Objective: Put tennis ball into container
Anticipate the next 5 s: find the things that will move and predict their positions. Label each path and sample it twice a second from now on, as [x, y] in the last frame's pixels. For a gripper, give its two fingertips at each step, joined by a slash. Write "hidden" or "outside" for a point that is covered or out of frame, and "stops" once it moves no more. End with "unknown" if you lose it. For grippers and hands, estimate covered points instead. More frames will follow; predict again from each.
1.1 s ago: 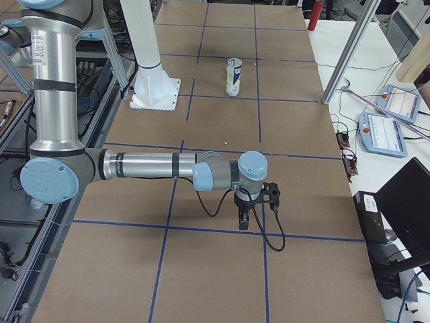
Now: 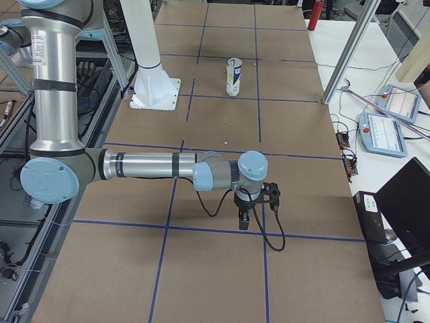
left gripper: outside outside [245, 38]/[243, 34] [241, 47]/[240, 43] [236, 58]/[235, 54] [231, 70]/[230, 65] [233, 67]/[230, 63] [235, 64]/[230, 60] [237, 61]/[231, 58] [238, 59]/[231, 55] [240, 56]/[231, 52]

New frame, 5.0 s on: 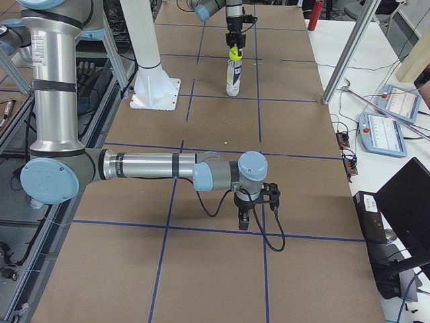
yellow tennis ball: [235, 54] [235, 55] [235, 62] [234, 66] stops
left gripper: [240, 56]/[231, 52] [240, 57]/[231, 53] [241, 57]/[231, 53] [244, 47]/[235, 43] [249, 27]/[244, 23] [252, 13]/[251, 9] outside outside outside outside outside

